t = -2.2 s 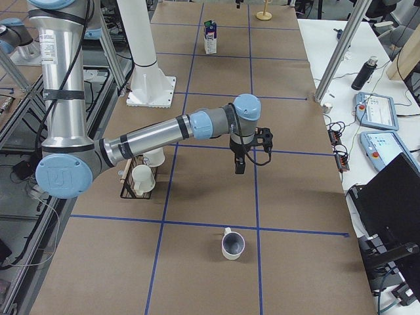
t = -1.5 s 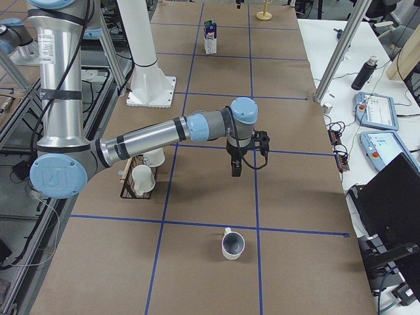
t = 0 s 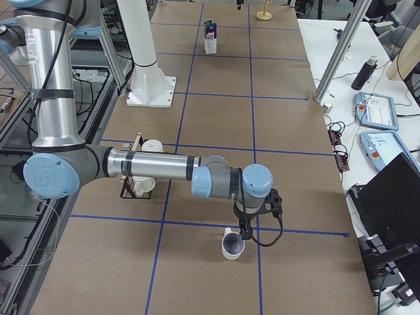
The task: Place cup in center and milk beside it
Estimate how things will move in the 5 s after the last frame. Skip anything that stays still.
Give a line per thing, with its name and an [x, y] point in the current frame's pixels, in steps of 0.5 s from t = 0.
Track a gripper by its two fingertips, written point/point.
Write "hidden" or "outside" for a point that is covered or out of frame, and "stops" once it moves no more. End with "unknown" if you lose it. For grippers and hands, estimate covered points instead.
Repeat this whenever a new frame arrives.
white mug with grey interior: [233, 245] [233, 245] [233, 245] [233, 245] [233, 245] [235, 242] [242, 223] [253, 159] [250, 134] [248, 110] [245, 86]
robot's right gripper: [238, 209]/[242, 233] [244, 242]/[248, 268] [242, 244]/[245, 269] [234, 247]/[235, 272] [232, 248]/[233, 270] [232, 250]/[233, 264] [247, 233]/[247, 234] [255, 160]/[255, 161] [247, 108]/[247, 109] [243, 94]/[243, 94] [248, 88]/[248, 88]

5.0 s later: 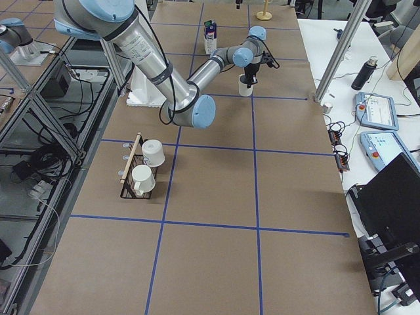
robot's left gripper: [241, 5]/[238, 11] [241, 5]/[238, 11] [241, 6]/[238, 11] [236, 9]/[236, 14] [221, 16]/[225, 20] [210, 19]/[214, 24] [209, 21]/[212, 28] [211, 23]/[214, 30] [212, 25]/[215, 32] [213, 28]/[215, 33] [214, 29]/[216, 32]
robot's right gripper: [248, 88]/[248, 88] [248, 90]/[249, 91] [248, 85]/[250, 90] [255, 77]/[261, 89] [262, 88]/[267, 101] [261, 97]/[266, 110] [261, 103]/[265, 116] [256, 106]/[261, 120] stops

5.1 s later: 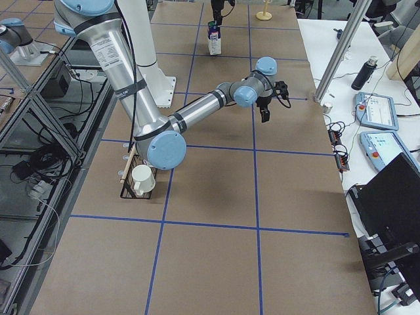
blue and white milk carton: [215, 38] [235, 46] [254, 55] [261, 63] [261, 69] [262, 72] stops
robot's left gripper: [217, 28]/[219, 32] [237, 33]/[239, 37] [258, 44]/[259, 48] [268, 53]/[269, 58] [267, 58]/[268, 64] [265, 58]/[266, 66] [265, 42]/[267, 48] [253, 16]/[251, 23] [238, 7]/[236, 13] [233, 4]/[230, 11] [233, 4]/[230, 11]
robot's right gripper: [259, 108]/[263, 122] [246, 128]/[250, 145] [234, 147]/[237, 165] [231, 154]/[234, 172] [231, 155]/[234, 173] [232, 154]/[234, 172] [232, 153]/[235, 171] [233, 154]/[236, 171] [234, 155]/[236, 173] [235, 158]/[236, 177] [235, 158]/[236, 177]

